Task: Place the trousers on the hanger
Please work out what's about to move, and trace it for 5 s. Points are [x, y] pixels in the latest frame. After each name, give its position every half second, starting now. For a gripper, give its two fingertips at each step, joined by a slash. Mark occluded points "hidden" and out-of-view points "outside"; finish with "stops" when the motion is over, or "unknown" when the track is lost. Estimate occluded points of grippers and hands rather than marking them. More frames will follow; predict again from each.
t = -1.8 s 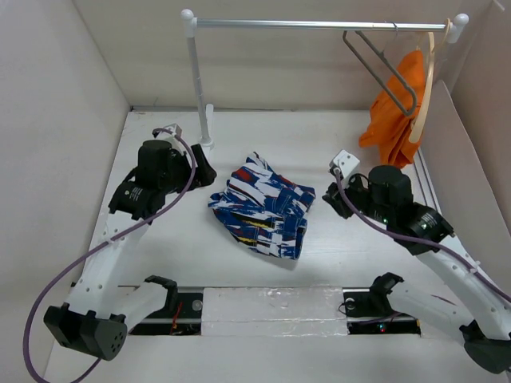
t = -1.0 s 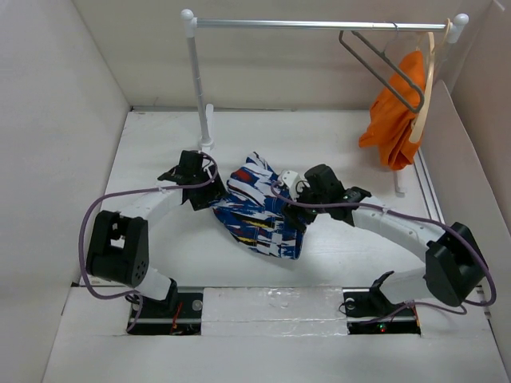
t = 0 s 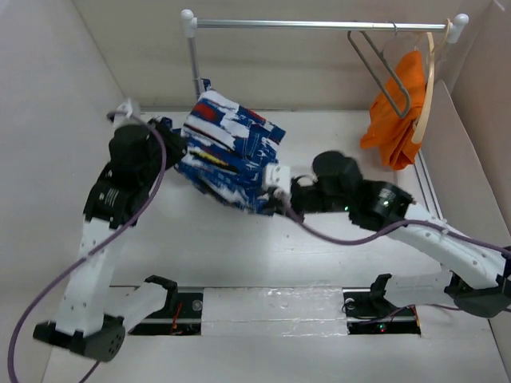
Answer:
blue patterned trousers: [228, 152] [226, 185] [224, 217] [224, 221] [262, 216] [291, 214] [295, 214] [292, 214] [291, 214] [291, 214] [291, 220]
robot's left gripper: [180, 141]/[186, 137] [162, 209]/[188, 191] [196, 202]/[224, 195] [209, 201]/[220, 199] [205, 192]/[231, 185] [192, 180]/[216, 169] [175, 197]/[194, 182] [163, 208]/[164, 206] [194, 173]/[212, 159] [239, 157]/[242, 154] [251, 175]/[253, 174]
robot's right gripper: [260, 208]/[260, 208] [299, 261]/[303, 240] [293, 212]/[308, 199] [272, 217]/[277, 214] [325, 193]/[325, 193] [338, 203]/[338, 203] [276, 256]/[285, 243] [274, 270]/[281, 256] [286, 239]/[286, 239] [289, 228]/[297, 214] [302, 215]/[314, 201]

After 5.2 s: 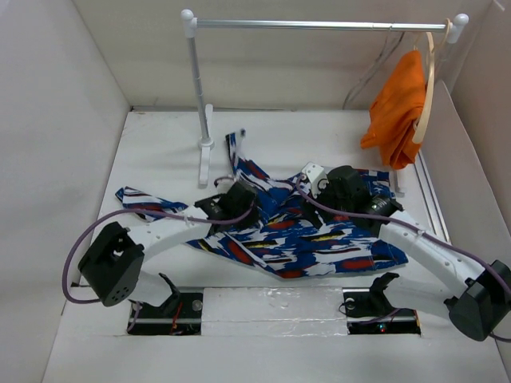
blue patterned trousers: [291, 223] [290, 223] [290, 223] [290, 223] [287, 222] [278, 218] [276, 217] [274, 216] [274, 214] [278, 213] [300, 213]
robot's left gripper: [252, 219]/[260, 214] [198, 187]/[214, 170] [252, 157]/[265, 157] [256, 153]/[258, 153] [212, 136]/[214, 135] [134, 167]/[138, 163] [141, 158]/[147, 152] [195, 182]/[211, 175] [194, 192]/[212, 184] [192, 193]/[209, 185] [175, 199]/[192, 189]
robot's right gripper: [304, 217]/[315, 203] [309, 210]/[309, 210] [307, 216]/[312, 209] [302, 218]/[308, 210] [302, 216]/[308, 208] [298, 221]/[308, 207] [330, 199]/[331, 199] [380, 205]/[401, 211] [381, 197]/[399, 201] [386, 188]/[386, 188] [408, 180]/[427, 187]

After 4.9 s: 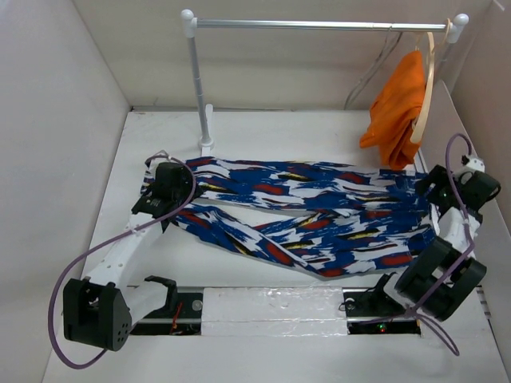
blue patterned trousers: [300, 213] [301, 213] [301, 213] [301, 212] [301, 211] [301, 211] [298, 208] [299, 205] [300, 203] [301, 203] [300, 195]
robot's left gripper: [179, 198]/[196, 188] [171, 206]/[183, 197] [155, 218]/[163, 205] [159, 209]/[160, 207] [136, 194]/[137, 192] [125, 192]/[126, 190] [137, 179]/[139, 177] [163, 170]/[166, 169] [171, 156]/[174, 156] [166, 159]/[168, 158] [111, 145]/[114, 143]
robot's right gripper: [415, 182]/[432, 190] [374, 204]/[374, 204] [342, 220]/[343, 219] [339, 224]/[341, 223] [333, 229]/[336, 226] [348, 211]/[361, 207] [358, 218]/[358, 218] [364, 200]/[378, 201] [411, 239]/[425, 253] [417, 245]/[422, 251] [452, 242]/[452, 242]

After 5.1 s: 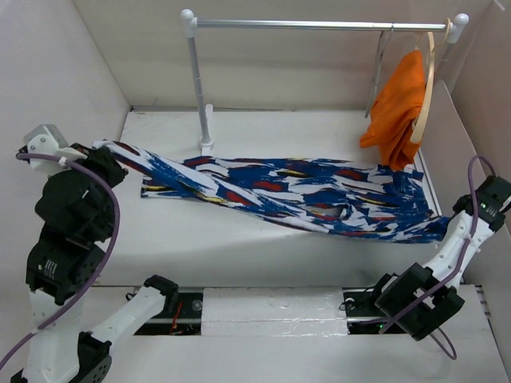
blue patterned trousers: [299, 194] [300, 206] [307, 200] [303, 192] [303, 189] [303, 189] [303, 189] [301, 190] [293, 197] [286, 211] [285, 211]
robot's left gripper: [105, 146]/[108, 144] [112, 166]/[114, 164] [138, 178]/[141, 177] [146, 160]/[148, 159] [131, 159]/[154, 149] [140, 206]/[159, 183] [161, 199]/[168, 188] [158, 197]/[160, 196] [142, 203]/[143, 201] [125, 216]/[140, 197] [225, 184]/[227, 183]
robot's right gripper: [461, 240]/[461, 240] [468, 231]/[468, 231] [453, 191]/[453, 191] [428, 170]/[428, 170] [412, 168]/[431, 173] [415, 186]/[433, 196] [418, 178]/[437, 189] [410, 218]/[426, 234] [413, 214]/[413, 214] [412, 217]/[429, 233] [412, 220]/[423, 233]

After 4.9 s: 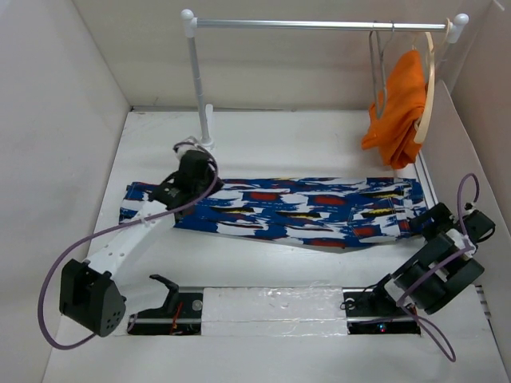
blue patterned trousers: [286, 211] [276, 210] [274, 210] [284, 205] [272, 212] [249, 225] [244, 228] stops
grey metal hanger: [378, 70] [378, 70] [379, 71] [376, 71] [374, 70] [374, 66] [368, 66] [367, 68] [374, 70] stops
robot's left gripper: [219, 181]/[221, 180] [252, 212]/[254, 212] [255, 232]/[257, 231] [302, 243]/[304, 243] [276, 228]/[287, 227] [135, 167]/[149, 147] [161, 184]/[185, 167] [193, 214]/[211, 202] [175, 212]/[187, 194] [231, 145]/[233, 144] [277, 198]/[289, 200]
robot's right gripper: [412, 220]/[425, 236] [402, 203]/[402, 203] [378, 177]/[378, 177] [373, 139]/[373, 139] [309, 145]/[309, 145] [207, 188]/[207, 188] [208, 230]/[216, 217] [297, 242]/[299, 241] [303, 246]/[309, 243] [315, 121]/[315, 121] [383, 72]/[412, 62]

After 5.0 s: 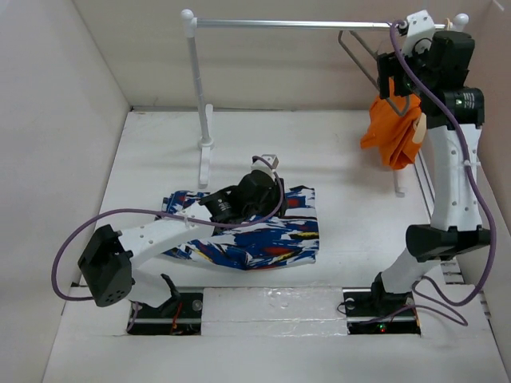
grey metal hanger: [377, 70] [372, 70] [373, 69] [370, 83] [362, 124] [351, 173] [345, 190] [342, 198] [333, 211] [322, 219] [314, 222]
robot's left gripper: [274, 202]/[287, 204] [273, 203]/[286, 204] [273, 203]/[285, 205] [280, 183]/[299, 184] [314, 155]/[332, 155] [339, 186]/[353, 184] [349, 198]/[362, 195] [353, 202]/[358, 200] [335, 223]/[337, 222] [329, 233]/[331, 232] [316, 234]/[318, 233]
robot's right gripper: [379, 79]/[406, 69] [385, 94]/[404, 87] [387, 93]/[387, 93] [394, 84]/[394, 84] [381, 141]/[381, 141] [368, 196]/[368, 196] [359, 210]/[359, 210] [354, 218]/[354, 218] [340, 225]/[358, 219] [332, 220]/[332, 220] [319, 213]/[320, 212]

